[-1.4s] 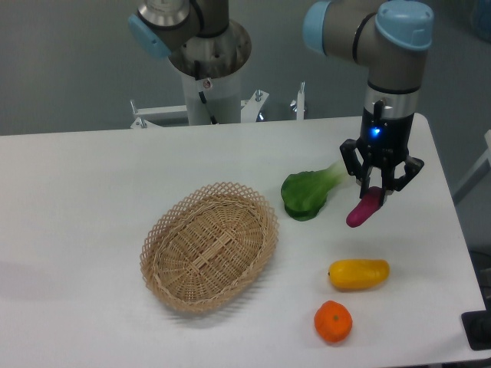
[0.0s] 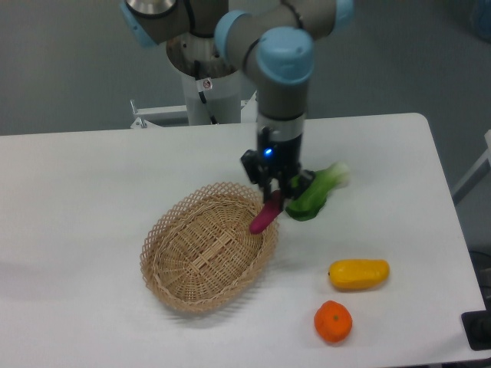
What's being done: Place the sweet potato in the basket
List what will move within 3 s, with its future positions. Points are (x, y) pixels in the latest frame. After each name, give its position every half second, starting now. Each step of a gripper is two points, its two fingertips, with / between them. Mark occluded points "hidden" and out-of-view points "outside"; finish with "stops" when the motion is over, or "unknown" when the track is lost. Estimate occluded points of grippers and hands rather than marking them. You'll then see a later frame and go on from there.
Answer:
purple sweet potato: (266, 212) (231, 237) (212, 253) (213, 255) stops
gripper: (282, 204)/(272, 200) (238, 238)/(230, 234) (226, 246)/(213, 237) (237, 250)/(202, 232) (279, 240)/(238, 228) (356, 199)/(316, 182) unknown

